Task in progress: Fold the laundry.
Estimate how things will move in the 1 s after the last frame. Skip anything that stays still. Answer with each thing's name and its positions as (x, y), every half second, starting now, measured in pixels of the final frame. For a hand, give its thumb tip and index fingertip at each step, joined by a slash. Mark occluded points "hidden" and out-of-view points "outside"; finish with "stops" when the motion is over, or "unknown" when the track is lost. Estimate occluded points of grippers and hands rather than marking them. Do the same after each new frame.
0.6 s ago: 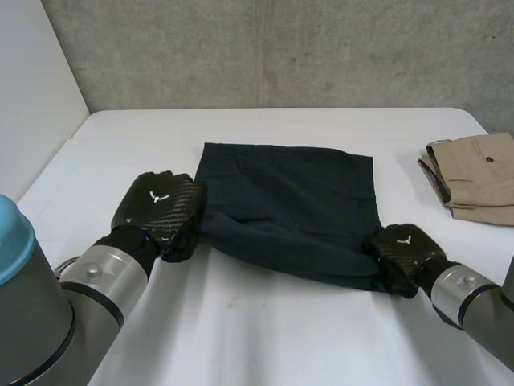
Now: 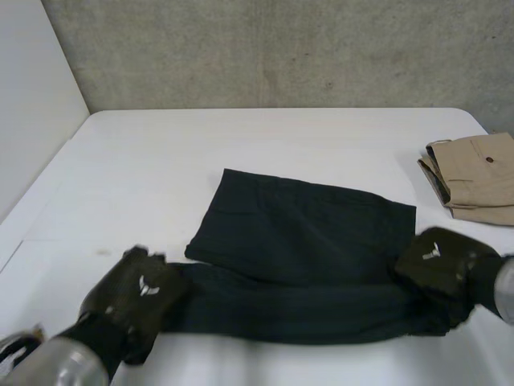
dark shorts: (294, 262) (309, 233) (312, 226)
left robot hand: (180, 301)/(185, 282) (226, 212)/(233, 192) (238, 182)/(250, 130)
right robot hand: (406, 293)/(393, 270) (391, 216)/(382, 196) (402, 193)/(390, 142)

